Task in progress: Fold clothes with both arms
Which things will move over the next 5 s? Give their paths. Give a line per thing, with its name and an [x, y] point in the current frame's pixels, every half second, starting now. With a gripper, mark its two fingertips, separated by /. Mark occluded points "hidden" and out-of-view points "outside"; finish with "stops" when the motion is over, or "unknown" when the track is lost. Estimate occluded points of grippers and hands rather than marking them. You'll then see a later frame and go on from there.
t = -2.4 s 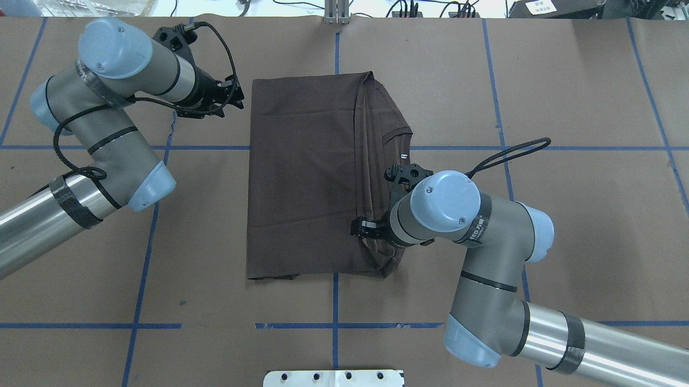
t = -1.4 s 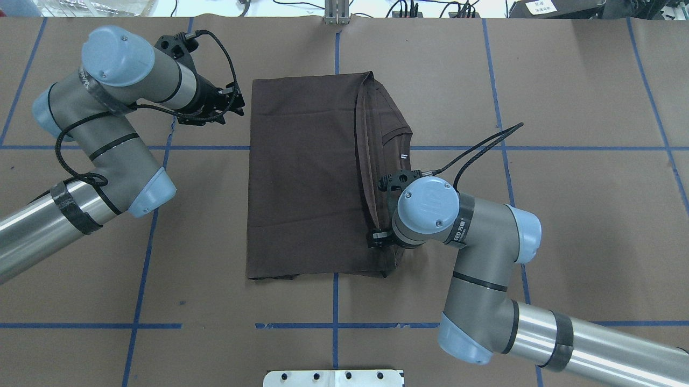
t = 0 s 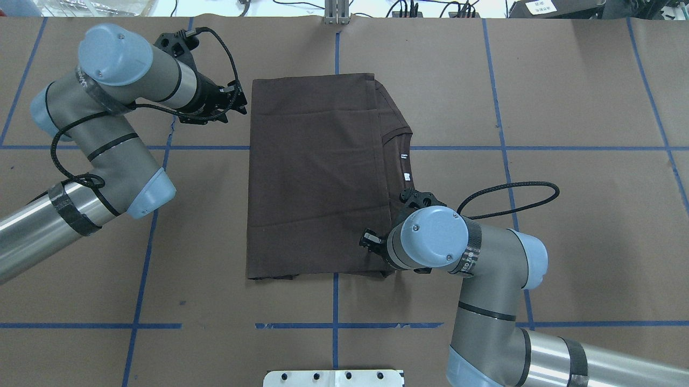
dark brown T-shirt: [324, 176] [324, 176] [324, 177] [328, 181] [332, 186] [334, 188] [334, 188] [334, 188] [335, 190] [341, 199] [346, 183]
robot's left gripper: [227, 119]/[245, 111] [227, 119]/[244, 111] [227, 119]/[244, 110] [229, 120]/[247, 111] [254, 188]/[272, 176] [262, 264]/[281, 250] [254, 287]/[273, 273] [260, 291]/[269, 284] [267, 288]/[268, 288] [270, 290]/[270, 289] [268, 223]/[269, 222]
robot's right gripper: [373, 248]/[401, 262] [376, 252]/[399, 263] [386, 257]/[388, 257] [386, 253]/[388, 254] [396, 260]/[398, 261] [398, 263]/[399, 264] [398, 263]/[400, 264] [398, 264]/[400, 264] [398, 265]/[400, 266] [405, 280]/[407, 281] [407, 207]/[409, 209]

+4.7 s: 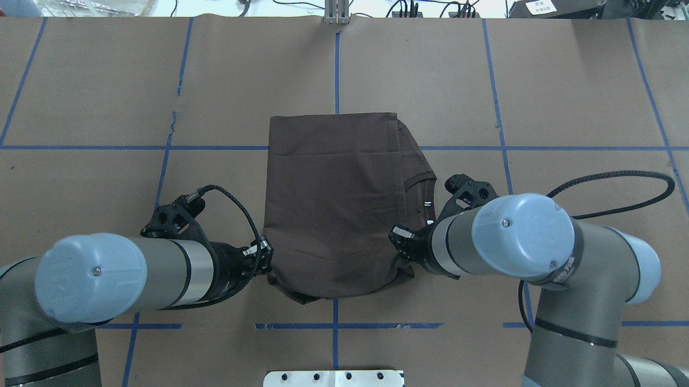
dark brown T-shirt: [343, 203] [349, 174] [351, 167] stops
robot's left gripper: [269, 268]/[269, 268] [270, 193]/[271, 192] [271, 136]/[272, 136] [244, 85]/[261, 74] [241, 98]/[260, 86] [277, 162]/[277, 162] [280, 190]/[281, 190] [288, 164]/[289, 164] [264, 81]/[264, 81] [258, 74]/[258, 74] [288, 122]/[289, 122]
robot's right gripper: [405, 255]/[407, 256] [409, 181]/[411, 183] [395, 137]/[396, 138] [384, 78]/[404, 89] [395, 74]/[427, 92] [414, 105]/[420, 108] [407, 105]/[422, 113] [400, 97]/[435, 115] [408, 102]/[443, 119] stops

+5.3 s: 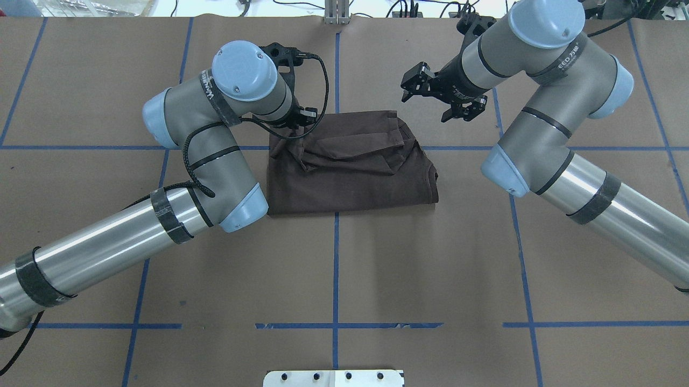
dark brown T-shirt: [349, 163] [349, 163] [349, 163] [349, 163] [343, 157] [336, 150] [332, 146] stops
robot's left gripper: [294, 123]/[294, 123] [294, 117]/[303, 118] [295, 126]/[310, 128] [294, 126]/[307, 128] [298, 124]/[298, 124] [270, 94]/[270, 94] [259, 91]/[261, 91] [253, 92]/[267, 93] [237, 107]/[240, 107] [216, 119]/[219, 119] [215, 120]/[218, 120]
robot's right gripper: [405, 99]/[441, 118] [408, 99]/[444, 117] [410, 99]/[446, 117] [412, 100]/[447, 118] [412, 100]/[448, 119] [411, 100]/[447, 118] [410, 100]/[446, 118] [397, 107]/[431, 124] [350, 133]/[360, 138] [321, 149]/[321, 149] [318, 149]/[318, 149]

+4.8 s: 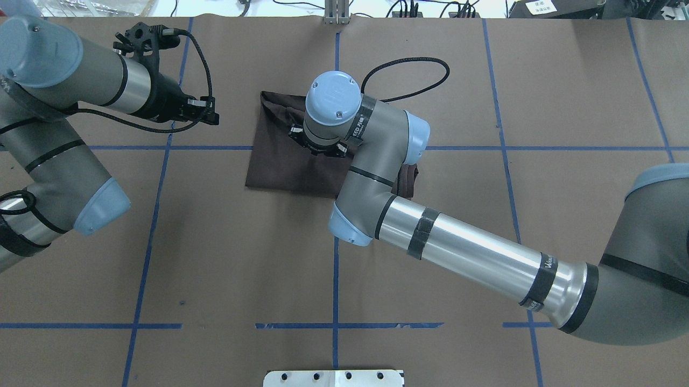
robot's left gripper: [215, 120]/[218, 120] [214, 121]/[217, 121] [213, 121]/[217, 121] [213, 122]/[216, 122] [165, 114]/[168, 114] [30, 81]/[34, 82] outside outside outside outside outside
robot's right gripper: [316, 151]/[316, 151] [334, 137]/[334, 137] [383, 89]/[383, 89] [411, 57]/[411, 57] [501, 57]/[501, 57] [641, 71]/[641, 71] outside outside outside stops

